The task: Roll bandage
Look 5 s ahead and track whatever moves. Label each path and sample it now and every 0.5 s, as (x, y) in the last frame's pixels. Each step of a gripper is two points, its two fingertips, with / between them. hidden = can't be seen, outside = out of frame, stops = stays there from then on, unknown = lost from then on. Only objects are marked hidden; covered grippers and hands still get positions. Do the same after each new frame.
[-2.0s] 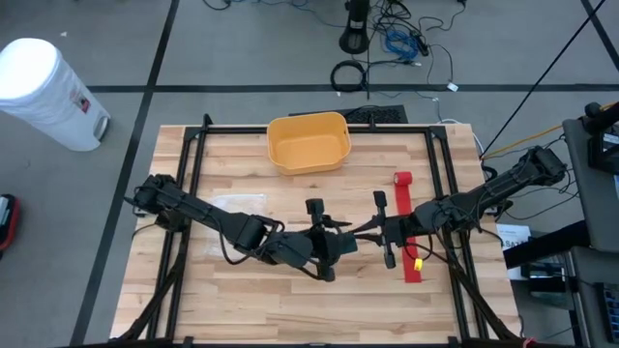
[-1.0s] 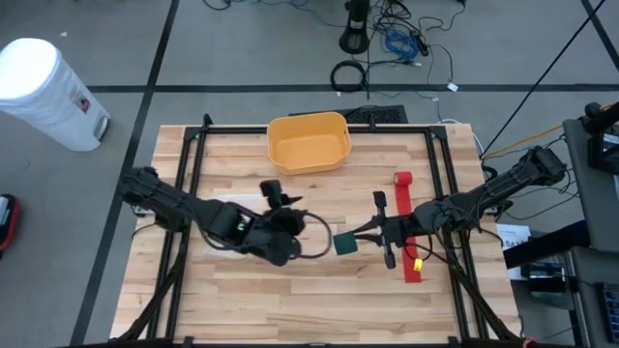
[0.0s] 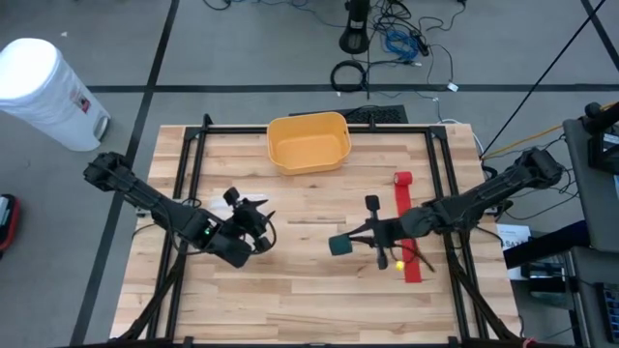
dark green bandage roll: (340, 245) (336, 236) (332, 227) hidden hidden hidden (329, 216) stops
clear plastic bag: (236, 226) (236, 226) (236, 226) (236, 226) (236, 226) (236, 226) (236, 226) (236, 226) (240, 229) (253, 240) (260, 247)
robot's left gripper: (268, 200)/(275, 211) (270, 202)/(277, 213) (271, 202)/(277, 213) (280, 202)/(287, 214) (283, 208)/(288, 220) (283, 208)/(288, 220) (264, 219)/(270, 229) (259, 233)/(266, 241) (259, 241)/(266, 249) (270, 268)/(273, 278) (277, 265)/(280, 277)
robot's right gripper: (343, 237)/(343, 236) (332, 225)/(332, 224) (333, 222)/(333, 221) (334, 215)/(334, 214) (332, 218)/(331, 215) (333, 215)/(330, 207) (335, 258)/(332, 247) (324, 279)/(320, 268) stops

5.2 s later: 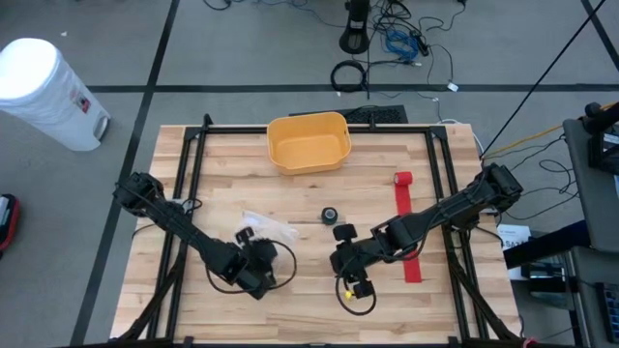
clear plastic bag: (261, 247) (260, 247) (260, 246) (262, 249) (271, 264) stops
robot's left gripper: (267, 247)/(272, 258) (265, 251)/(270, 261) (277, 267)/(282, 277) (281, 272)/(285, 282) (288, 289)/(289, 301) (271, 253)/(277, 263) (270, 252)/(276, 262) (268, 256)/(273, 265) (298, 274)/(303, 284) (301, 269)/(307, 282) (298, 261)/(306, 279)
robot's right gripper: (337, 276)/(333, 266) (331, 267)/(329, 256) (329, 267)/(327, 257) (328, 264)/(326, 254) (328, 266)/(327, 255) (331, 279)/(330, 269) (321, 282)/(318, 272) (316, 279)/(314, 270) (332, 270)/(329, 261) (354, 266)/(353, 256) (351, 268)/(350, 257)

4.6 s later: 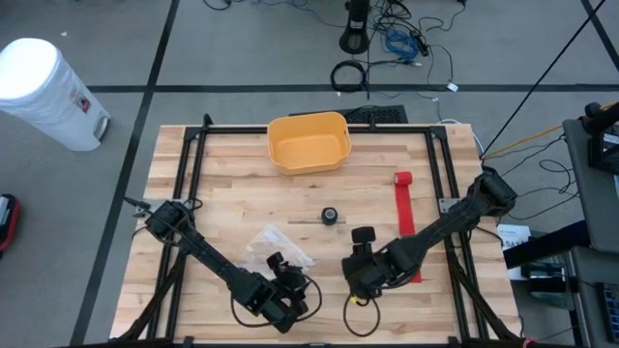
clear plastic bag: (271, 264) (271, 264) (271, 264) (270, 263) (269, 263) (270, 269) (271, 273) (270, 270) (270, 270) (269, 279) (269, 289)
robot's left gripper: (302, 268)/(309, 282) (297, 262)/(305, 280) (295, 263)/(302, 280) (293, 270)/(295, 276) (294, 277)/(294, 277) (289, 295)/(289, 295) (275, 283)/(275, 283) (273, 282)/(273, 282) (273, 284)/(273, 284) (273, 283)/(273, 283) (274, 276)/(274, 287)
robot's right gripper: (353, 266)/(351, 256) (351, 268)/(350, 257) (348, 270)/(347, 259) (348, 270)/(346, 259) (348, 270)/(346, 259) (325, 283)/(321, 272) (305, 283)/(301, 272) (304, 271)/(301, 258) (296, 273)/(293, 259) (294, 271)/(293, 270) (298, 266)/(298, 266)

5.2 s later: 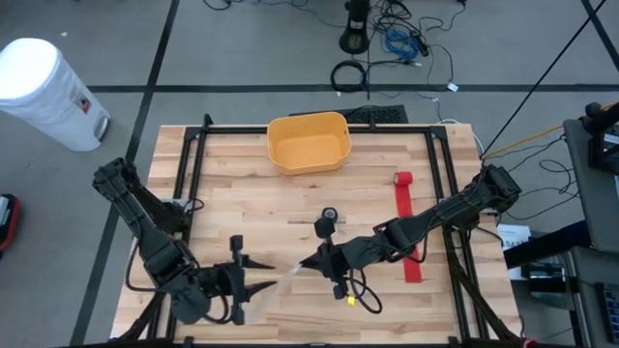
clear plastic bag: (269, 293) (277, 274) (277, 270) (279, 269) (282, 269) stops
robot's left gripper: (277, 267)/(277, 281) (299, 259)/(301, 272) (298, 254)/(300, 266) (298, 258)/(298, 259) (298, 257)/(298, 257) (298, 260)/(298, 260) (299, 261)/(299, 261) (299, 261)/(299, 261) (299, 260)/(299, 260) (298, 261)/(298, 261) (291, 266)/(291, 266)
robot's right gripper: (300, 263)/(300, 263) (303, 253)/(303, 253) (304, 253)/(304, 253) (304, 253)/(304, 253) (307, 255)/(307, 254) (305, 266)/(303, 255) (303, 262)/(301, 250) (298, 263)/(297, 251) (299, 259)/(298, 259) (300, 259)/(300, 258) (303, 259)/(303, 258)

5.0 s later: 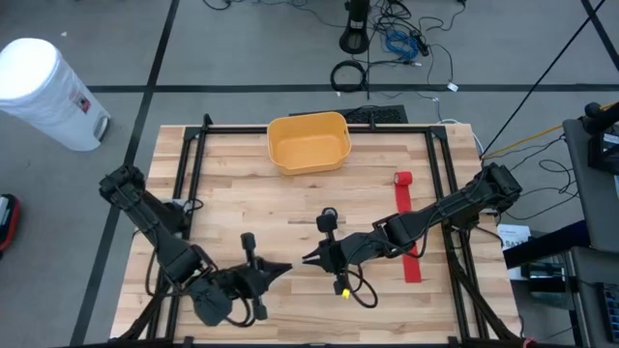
clear plastic bag: (284, 272) (279, 275) (276, 273) (281, 274) (279, 282) (280, 284) (280, 284) (280, 282) stops
robot's left gripper: (291, 266)/(291, 266) (272, 267)/(272, 267) (254, 271)/(254, 271) (268, 284)/(268, 284) (278, 287)/(278, 287) (278, 289)/(278, 289) (278, 290)/(278, 290) (278, 289)/(278, 289) (282, 283)/(282, 283) stops
robot's right gripper: (303, 259)/(303, 258) (305, 259)/(305, 258) (306, 259)/(305, 258) (308, 270)/(306, 260) (313, 286)/(309, 275) (300, 278)/(297, 267) (296, 275)/(294, 264) (294, 273)/(292, 262) (293, 278)/(290, 266) (292, 278)/(290, 267) (289, 274)/(288, 272)

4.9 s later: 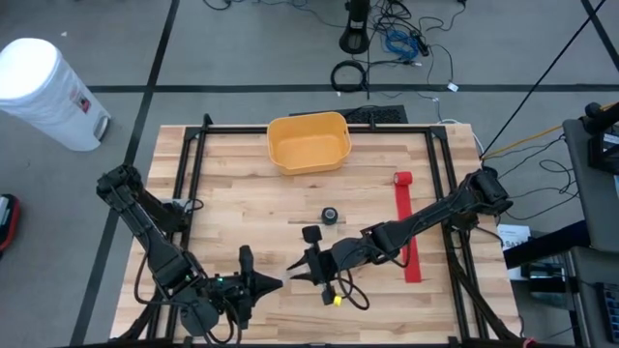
clear plastic bag: (280, 279) (279, 277) (280, 274) (285, 259) (286, 254) (288, 253) (284, 253) (285, 251) (292, 248) (298, 245) (302, 242)
robot's left gripper: (283, 284)/(283, 284) (281, 281)/(281, 282) (282, 270)/(282, 277) (291, 281)/(290, 289) (302, 263)/(302, 269) (304, 257)/(303, 261) (309, 257)/(307, 260) (310, 253)/(309, 256) (312, 257)/(311, 261) (312, 254)/(310, 258) (308, 248)/(308, 249)
robot's right gripper: (289, 276)/(287, 270) (291, 270)/(291, 270) (294, 263)/(294, 263) (299, 251)/(299, 251) (305, 247)/(305, 247) (309, 253)/(309, 253) stops

